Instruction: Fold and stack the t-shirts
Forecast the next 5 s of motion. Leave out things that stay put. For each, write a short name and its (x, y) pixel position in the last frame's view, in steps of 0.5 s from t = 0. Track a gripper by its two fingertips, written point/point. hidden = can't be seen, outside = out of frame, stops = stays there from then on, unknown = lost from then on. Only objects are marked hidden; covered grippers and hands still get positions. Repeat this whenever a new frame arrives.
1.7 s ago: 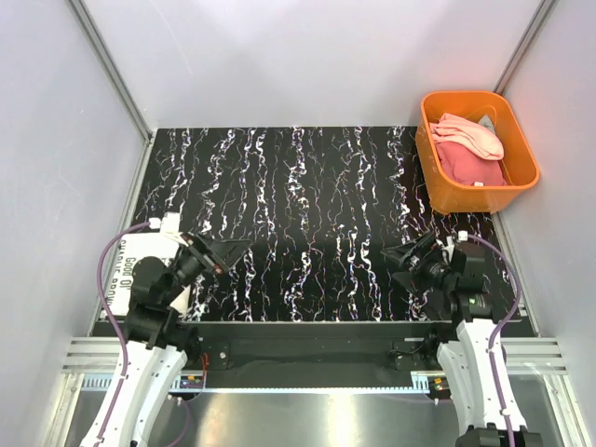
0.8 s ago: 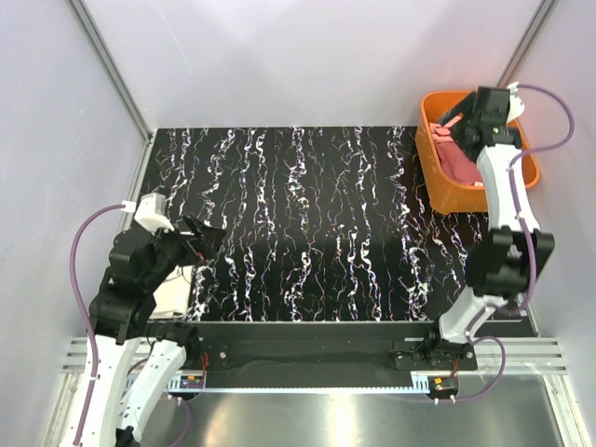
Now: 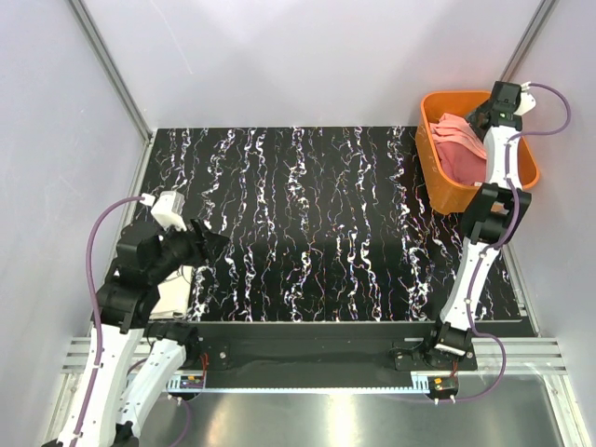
salmon pink t-shirt: (468, 136) (467, 131) (458, 140) (436, 170) (350, 274) (347, 274) (348, 274) (347, 270) (339, 258) (334, 250) (337, 247)
robot's left gripper: (211, 237)/(229, 237) (212, 238)/(230, 238) (211, 238)/(233, 236) (216, 228)/(235, 222) (239, 251)/(252, 247) (301, 281)/(319, 283) (320, 302)/(342, 307) (306, 254)/(326, 251) (290, 256)/(308, 258) (297, 312)/(318, 318) (310, 309)/(322, 312)
robot's right gripper: (470, 122)/(480, 134) (473, 130)/(473, 130) (513, 66)/(513, 66) (447, 47)/(447, 47) (354, 240)/(371, 257) (379, 295)/(390, 305) (389, 291)/(404, 304) (376, 274)/(395, 286) (375, 279)/(390, 287) (372, 294)/(386, 303) (369, 297)/(383, 306)

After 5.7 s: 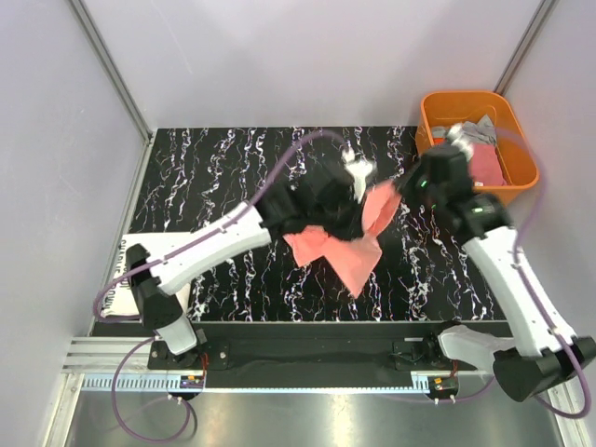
salmon pink t-shirt: (346, 237) (434, 191) (377, 216) (302, 258) (299, 258) (298, 258) (298, 258) (296, 256) (293, 254) (294, 243) (286, 194)
robot's left gripper: (362, 235)/(362, 235) (392, 180)/(392, 180) (322, 171)/(322, 171) (207, 235)/(208, 235) (200, 234)/(221, 226) (225, 232)/(248, 225) (224, 227)/(245, 219) (240, 219)/(241, 218) (239, 201)/(239, 201) (233, 176)/(233, 176) (183, 122)/(183, 122)
robot's right gripper: (396, 184)/(396, 184) (540, 83)/(540, 83) (423, 64)/(423, 64) (304, 144)/(314, 147) (344, 210)/(368, 214) (360, 236)/(385, 238) (357, 234)/(381, 234) (347, 234)/(371, 235) (350, 244)/(367, 246) (377, 219)/(377, 219) (438, 167)/(438, 167)

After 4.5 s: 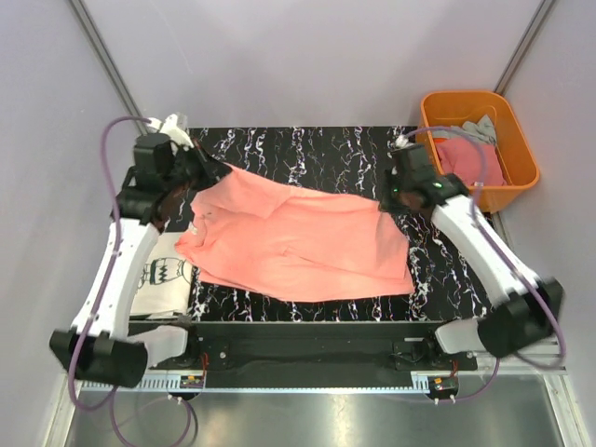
salmon pink t-shirt: (294, 242) (286, 190) (283, 207) (317, 219) (315, 210) stops
robot's left gripper: (230, 168)/(230, 168) (170, 120)/(170, 120) (176, 66)/(176, 66) (231, 123)/(231, 123) (220, 133)/(238, 127) (210, 178)/(227, 169) (244, 276)/(259, 268) (240, 289)/(251, 282) (241, 290)/(248, 284) (243, 287)/(243, 287) (240, 277)/(240, 277)
robot's right gripper: (382, 208)/(382, 208) (443, 169)/(443, 169) (442, 137)/(442, 137) (388, 148)/(388, 148) (374, 147)/(386, 148) (368, 181)/(391, 186) (375, 235)/(400, 244) (380, 245)/(405, 255) (382, 248)/(407, 260) (395, 252)/(413, 267) (405, 268)/(415, 279)

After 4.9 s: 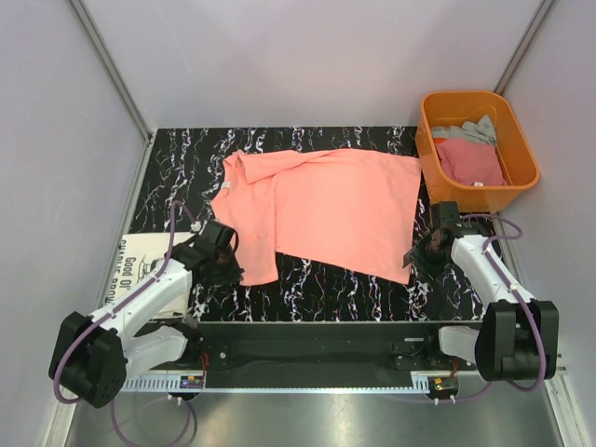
salmon pink t-shirt: (315, 210) (315, 210) (315, 210) (315, 210) (319, 207) (281, 180) (258, 199) (275, 239) (311, 246) (319, 238) (316, 241)
robot's left gripper: (241, 277)/(241, 277) (241, 271)/(241, 271) (242, 268)/(242, 268) (242, 262)/(242, 262) (232, 233)/(232, 233) (193, 124)/(193, 124) (31, 59)/(31, 59) (133, 46)/(133, 46) (247, 129)/(247, 129) (254, 135)/(254, 135) (242, 147)/(242, 147)
robot's right gripper: (405, 267)/(415, 278) (401, 271)/(407, 279) (399, 275)/(407, 286) (403, 279)/(407, 285) (409, 261)/(409, 261) (435, 179)/(435, 179) (508, 187)/(508, 187) (474, 184)/(474, 184) (445, 205)/(445, 205) (447, 204)/(447, 204) (441, 213)/(441, 213)

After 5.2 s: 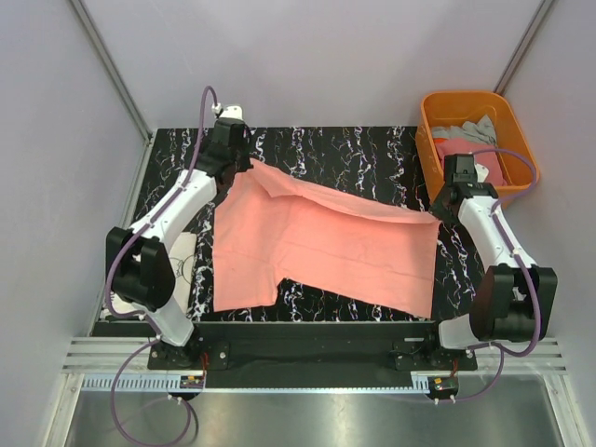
salmon pink t-shirt: (315, 242) (313, 244) (313, 245) (310, 236) (279, 205) (219, 200) (259, 249) (296, 257) (304, 253) stops
robot's left gripper: (241, 159)/(241, 159) (231, 185)/(231, 185) (238, 192)/(238, 192) (234, 164)/(234, 164) (178, 72)/(178, 72) outside (162, 54)/(162, 54) (256, 138)/(256, 138) (257, 148)/(257, 148) (241, 159)/(241, 159) (235, 176)/(235, 176)
robot's right gripper: (440, 217)/(440, 217) (435, 233)/(435, 233) (436, 237)/(436, 237) (435, 207)/(435, 207) (440, 156)/(440, 156) (480, 185)/(480, 185) (444, 189)/(444, 189) (433, 219)/(433, 219) (431, 215)/(431, 215) (426, 235)/(426, 235) (426, 248)/(426, 248)

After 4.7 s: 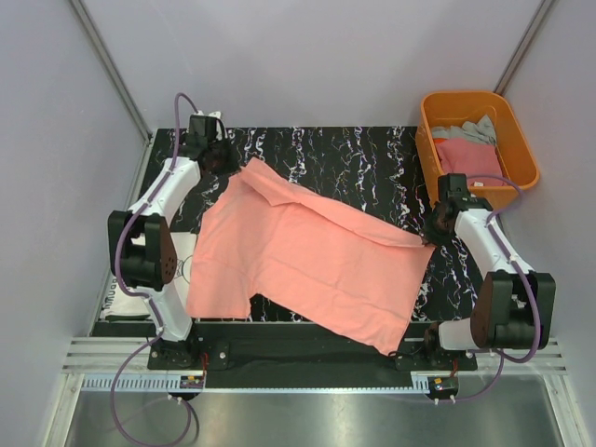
robot's left gripper: (239, 169)/(239, 169) (234, 177)/(234, 177) (229, 183)/(229, 183) (227, 189)/(227, 189) (226, 203)/(226, 203) (222, 208)/(222, 208) (223, 212)/(223, 212) (224, 208)/(224, 208) (231, 190)/(231, 190) (243, 176)/(243, 176) (245, 179)/(245, 179)
robot's right gripper: (425, 243)/(425, 243) (427, 250)/(427, 250) (423, 261)/(423, 261) (421, 268)/(421, 268) (421, 269)/(421, 269) (421, 270)/(421, 270) (420, 270)/(422, 271) (406, 241)/(429, 255) (345, 223)/(362, 230) (310, 213)/(315, 214) (274, 220)/(279, 222)

